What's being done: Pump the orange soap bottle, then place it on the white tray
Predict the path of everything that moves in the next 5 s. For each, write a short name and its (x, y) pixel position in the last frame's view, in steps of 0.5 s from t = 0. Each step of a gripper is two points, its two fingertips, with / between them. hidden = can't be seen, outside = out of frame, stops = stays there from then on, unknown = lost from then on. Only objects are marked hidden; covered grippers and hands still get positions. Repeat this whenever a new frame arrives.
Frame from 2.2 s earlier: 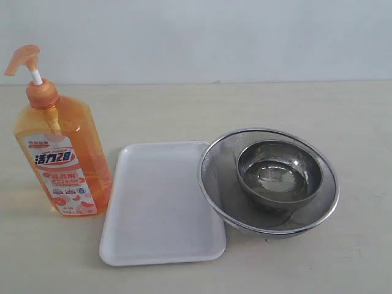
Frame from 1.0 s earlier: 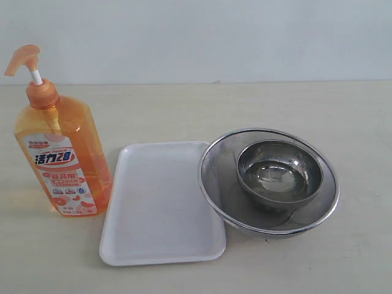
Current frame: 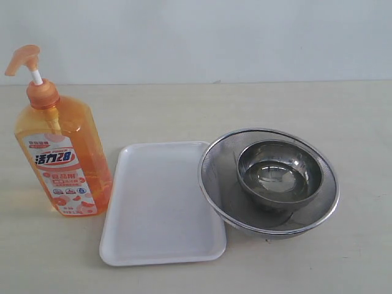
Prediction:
robot's right gripper: outside outside (220, 14)/(220, 14) (222, 4)/(222, 4) outside (233, 12)/(233, 12) (183, 97)/(210, 74) (108, 106)/(150, 72) (86, 131)/(128, 95) (68, 161)/(109, 120) (49, 153)/(92, 111)

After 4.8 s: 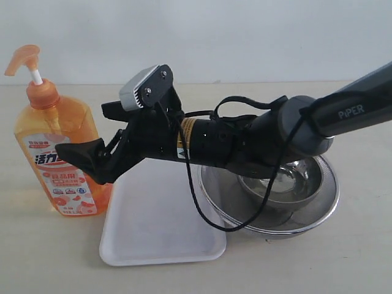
orange soap pump bottle: (60, 146) (56, 147) (50, 150) (37, 155) (33, 154) (31, 154) (32, 152) (42, 149) (46, 148) stops
robot's right gripper: (58, 149)/(100, 110) (42, 163)/(84, 120) (43, 162)/(84, 121) (28, 174)/(71, 128) (19, 160)/(62, 113) (20, 165)/(52, 131) (19, 164)/(51, 134) (38, 157)/(68, 128) (43, 165)/(71, 134) (32, 162)/(73, 124) (29, 162)/(69, 122)

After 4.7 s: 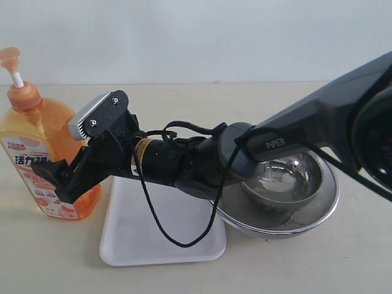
orange soap pump bottle: (46, 148) (46, 148) (46, 148) (46, 148) (43, 140) (45, 94) (93, 54) (230, 39) (340, 51) (355, 75) (346, 99)
robot's right gripper: (33, 165)/(73, 127) (26, 159)/(67, 120) (20, 159)/(61, 120) (19, 159)/(60, 120) (25, 151)/(56, 124) (6, 91)/(43, 63) (66, 33)/(109, 9) outside (337, 11)/(383, 2) (332, 60)/(374, 49) (328, 75)/(368, 66)

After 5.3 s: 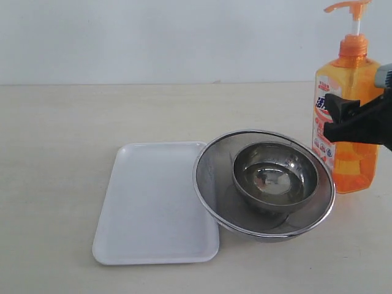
orange soap pump bottle: (348, 114) (341, 124) (339, 132) (351, 126) (358, 136) (353, 134) (349, 138) (343, 135) (338, 132) (333, 133) (328, 134)
white rectangular tray: (159, 203) (147, 203) stops
large metal mesh strainer: (264, 185) (254, 190) stops
small steel bowl: (276, 177) (265, 181) stops
robot's right gripper: (328, 95)/(367, 87) (320, 107)/(359, 97) (319, 114)/(356, 104) (336, 105)/(376, 100) (339, 118)/(379, 113) (332, 115)/(370, 112) (318, 118)/(376, 111) (312, 117)/(369, 111) (315, 124)/(352, 120) (305, 131)/(341, 115) (300, 136)/(334, 113)

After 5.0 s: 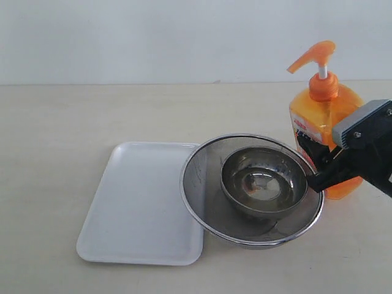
robot's left gripper: outside outside outside outside outside outside (75, 31)/(76, 30) (197, 37)/(199, 37) (274, 57)/(276, 58) (295, 65)/(297, 67) (299, 76)/(301, 77)
robot's right gripper: (300, 136)/(334, 113) (305, 143)/(336, 115) (306, 145)/(336, 116) (300, 149)/(328, 118) (302, 148)/(330, 117) (302, 147)/(331, 117) (300, 148)/(328, 117) (298, 149)/(325, 118) (297, 149)/(324, 118) (297, 149)/(324, 118) (302, 149)/(330, 118)

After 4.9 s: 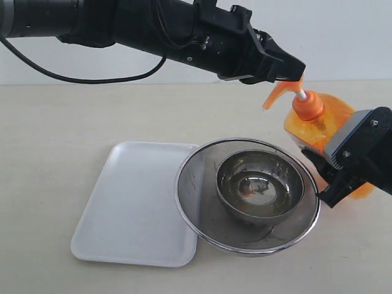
orange soap pump bottle: (329, 139) (330, 140) (327, 140) (327, 139) (327, 138) (329, 138) (332, 137) (332, 137) (331, 135) (338, 133) (344, 132)
robot's left gripper: (299, 75)/(301, 76) (302, 79)/(304, 80) (297, 74)/(299, 75) (278, 37)/(280, 38) (288, 69)/(290, 70) (289, 75)/(291, 76) (297, 82)/(299, 82) (296, 81)/(298, 81) (218, 25)/(220, 26) (81, 29)/(84, 31) outside
robot's right gripper: (302, 149)/(329, 118) (302, 149)/(329, 118) (301, 148)/(329, 117) (295, 147)/(323, 116) (296, 147)/(324, 116) (298, 147)/(326, 116) (302, 146)/(330, 116) (302, 146)/(330, 116) (309, 132)/(344, 111) (313, 128)/(350, 114) (323, 122)/(360, 121)

